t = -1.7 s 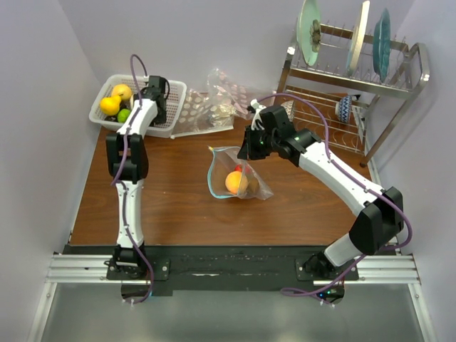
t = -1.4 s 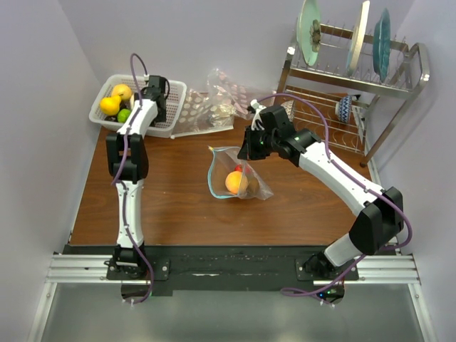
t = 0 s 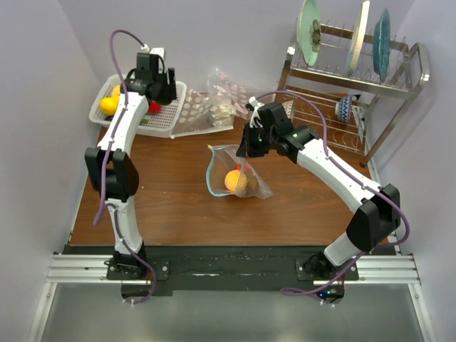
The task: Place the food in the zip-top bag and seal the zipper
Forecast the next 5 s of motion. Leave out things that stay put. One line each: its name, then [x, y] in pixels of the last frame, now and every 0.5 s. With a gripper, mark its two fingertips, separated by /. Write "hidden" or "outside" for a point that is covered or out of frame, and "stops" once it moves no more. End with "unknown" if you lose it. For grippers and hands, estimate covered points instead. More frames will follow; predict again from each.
clear zip-top bag with blue zipper: [236, 175] [231, 167] [230, 165] [232, 166] [236, 169] [239, 171] stops
dark green avocado: [165, 98] [191, 117] [209, 143] [221, 167] [228, 182] [231, 184] [231, 185] [232, 186] stops
orange fruit: [236, 181] [233, 175] [233, 173] [236, 174] [243, 175] [245, 177] stops
small red fruit: [242, 170] [240, 165] [240, 163] [241, 162] [242, 160] [245, 161] stops
brown kiwi: [252, 184] [248, 180] [248, 179] [250, 178] [257, 174] [259, 174] stops
robot's left gripper: [156, 95]/[174, 95] [186, 110]/[200, 109] [206, 136]/[215, 138] [214, 156]/[228, 158] [201, 141]/[220, 144] [162, 108]/[185, 105] [152, 104]/[173, 98] [147, 106]/[166, 98] [146, 111]/[163, 102] [146, 113]/[163, 104] [144, 111]/[160, 103]
robot's right gripper: [238, 154]/[238, 154] [237, 146]/[237, 146] [237, 145]/[237, 145] [236, 145]/[236, 145] [238, 147]/[238, 147] [240, 149]/[240, 149] [241, 150]/[241, 150] stops

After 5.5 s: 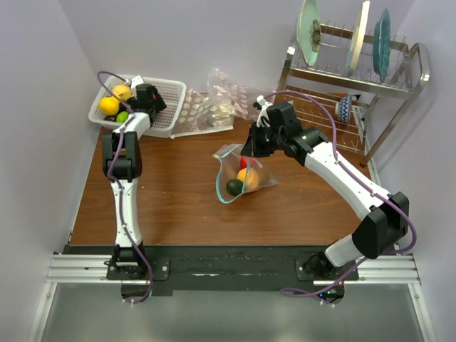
clear zip-top bag with blue zipper: [242, 173] [241, 172] [238, 170] [237, 169] [237, 169] [237, 168] [238, 167] [243, 164] [237, 168] [239, 170] [242, 170]
dark green avocado: [234, 187] [232, 186] [229, 183] [229, 182] [229, 182] [228, 181] [227, 179] [227, 174] [223, 176] [228, 180] [231, 183]
red apple: [153, 100] [153, 87] [173, 95] [192, 109] [204, 122] [219, 138] [228, 154] [235, 162] [245, 166] [247, 168] [249, 169]
small red fruit: [247, 163] [247, 163] [245, 162] [244, 162] [244, 162] [244, 161] [246, 160] [252, 156] hidden [249, 162] [249, 162]
robot's left gripper: [144, 111]/[159, 103] [145, 98]/[161, 89] [165, 105]/[180, 98] [187, 121]/[202, 119] [196, 127]/[210, 127] [215, 145]/[228, 148] [222, 162]/[235, 165] [221, 164]/[239, 166] [213, 149]/[234, 152] [176, 135]/[199, 134] [166, 115]/[190, 114]

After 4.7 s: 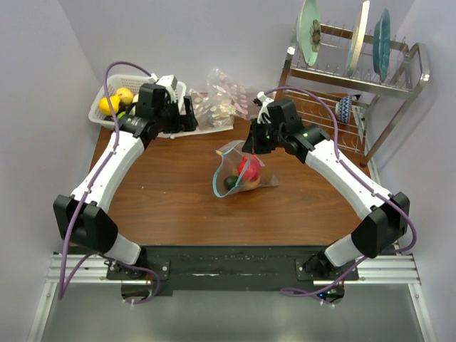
white radish with green leaves: [139, 108] hidden hidden [139, 108] [139, 108] [139, 108] [144, 107] [151, 106] [162, 89] [187, 99] [205, 132]
small red fruit: [249, 162] [249, 162] [248, 162] [247, 162] [246, 162] [246, 162] [246, 162] [246, 162] [246, 162] [241, 162] [239, 162]
brown kiwi: [264, 176] [264, 176] [264, 176] [263, 176] [262, 177] [262, 177] [262, 177] [262, 177] [262, 177] [257, 177] [255, 178]
robot's left gripper: [172, 125]/[196, 124] [155, 110]/[179, 107] [146, 109]/[166, 107] [136, 111]/[154, 105] [122, 109]/[139, 99] [127, 109]/[142, 98] [141, 113]/[151, 105] [147, 114]/[155, 107] [151, 88]/[161, 81] [191, 110]/[202, 108] [198, 137]/[208, 139]

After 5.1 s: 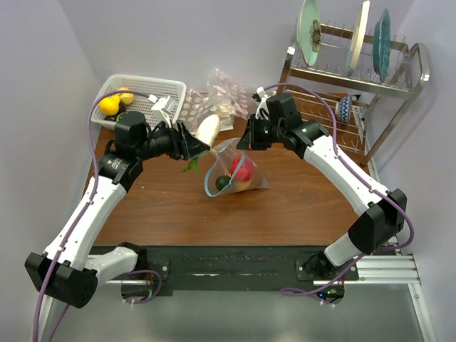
clear zip-top bag with blue zipper: [234, 170] [234, 170] [234, 169] [236, 171] [232, 170] [232, 172] [234, 172] [230, 164] [236, 149] [235, 158] [233, 165]
dark green avocado: [224, 183] [224, 183] [221, 179] [218, 171] [214, 171] [217, 179] [219, 180] [216, 173] [241, 163] [245, 174] [240, 179]
red apple: [242, 170] [242, 170] [242, 169] [241, 172] [238, 171] [241, 171] [242, 169] [238, 165] [242, 148] [238, 156] [235, 162]
white radish with green leaves: [205, 137] [215, 163] [222, 161] [228, 153] [228, 152] [228, 160] [229, 161] [225, 155] [232, 135] [231, 141] [229, 148]
orange fruit: [241, 180] [241, 180] [241, 179] [241, 181] [235, 181] [237, 182] [239, 182] [226, 178] [230, 166] [225, 174] [219, 180]
small red fruit: [239, 162] [240, 162] hidden [256, 170] hidden hidden hidden hidden hidden hidden hidden
brown kiwi: [256, 178] [256, 178] [256, 179] [255, 188] [249, 187] [252, 185] [254, 183] hidden hidden hidden hidden
robot's left gripper: [199, 144]/[209, 146] [209, 172]/[217, 174] [213, 165]/[225, 164] [221, 160]/[240, 158] [216, 156]/[237, 155] [195, 158]/[218, 158] [193, 182]/[205, 181] [205, 172]/[205, 172] [220, 123]/[220, 123] [225, 147]/[225, 147] [220, 151]/[221, 151]
robot's right gripper: [238, 146]/[238, 146] [238, 147]/[238, 147] [238, 147]/[238, 147] [237, 148]/[237, 148] [236, 147]/[236, 147] [238, 148]/[238, 148] [237, 148]/[237, 148] [239, 149]/[239, 149] [249, 135]/[249, 135] [254, 145]/[254, 145] [255, 150]/[255, 150]

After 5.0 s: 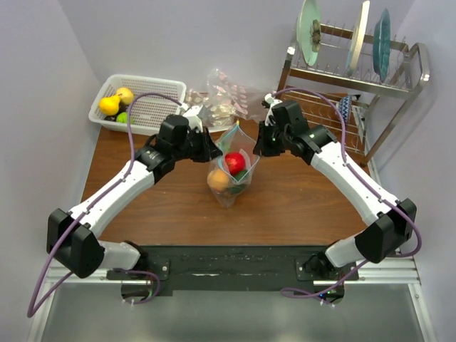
clear zip-top bag with blue zipper: [232, 165] [248, 166] stops
dark green avocado: [239, 179] [262, 179] [269, 180] stops
red apple: [234, 162] [252, 161] stops
white radish with green leaves: [228, 148] [244, 152] stops
orange fruit: [218, 180] [247, 181] [255, 182] stops
robot's left gripper: [220, 152]/[221, 153] [204, 144]/[223, 144] [148, 115]/[172, 108] [129, 101]/[151, 97] [119, 124]/[139, 123] [119, 129]/[130, 128] [124, 122]/[132, 121] [120, 111]/[142, 107] [126, 113]/[145, 104] [118, 121]/[137, 111] [124, 123]/[137, 116]

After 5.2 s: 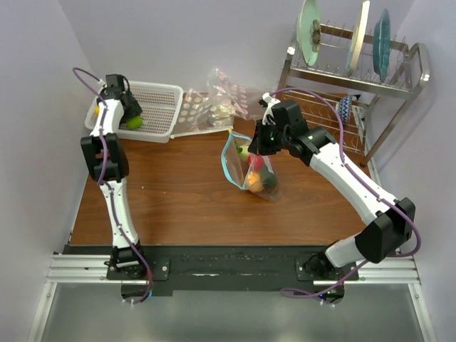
bright green round fruit: [134, 121] [142, 105] [170, 108] [216, 136] [239, 159] [242, 180] stops
white plastic basket: [135, 110] [135, 110] [135, 110] [135, 110] [135, 110] [135, 110] [135, 110] [135, 111] [146, 113] [158, 117] [158, 117]
yellow pear: [105, 111] hidden [106, 112] [106, 112] [106, 112] [106, 112] [106, 112] [107, 112] [118, 115] hidden [137, 123]
dark purple fruit: hidden [113, 120] [113, 120] [113, 120] [113, 120] [113, 120] [113, 120] [113, 121] [122, 125] hidden [139, 132]
orange fruit: [255, 182] [255, 182] [252, 182] [249, 182] [247, 183] [246, 185] hidden hidden hidden hidden hidden
polka-dot plastic bag: [212, 107] [212, 107] [212, 107] [212, 107] [212, 107] [212, 107] [212, 107] [213, 107] [219, 104] [228, 98] [228, 98]
robot's left gripper: [126, 121]/[138, 114] [131, 100]/[143, 92] [165, 105]/[176, 98] [212, 133]/[222, 131] [230, 155]/[248, 155] [227, 150]/[250, 153] [164, 120]/[188, 120] [148, 118]/[166, 116] [170, 129]/[184, 127] [162, 112]/[182, 110] [127, 114]/[150, 113]

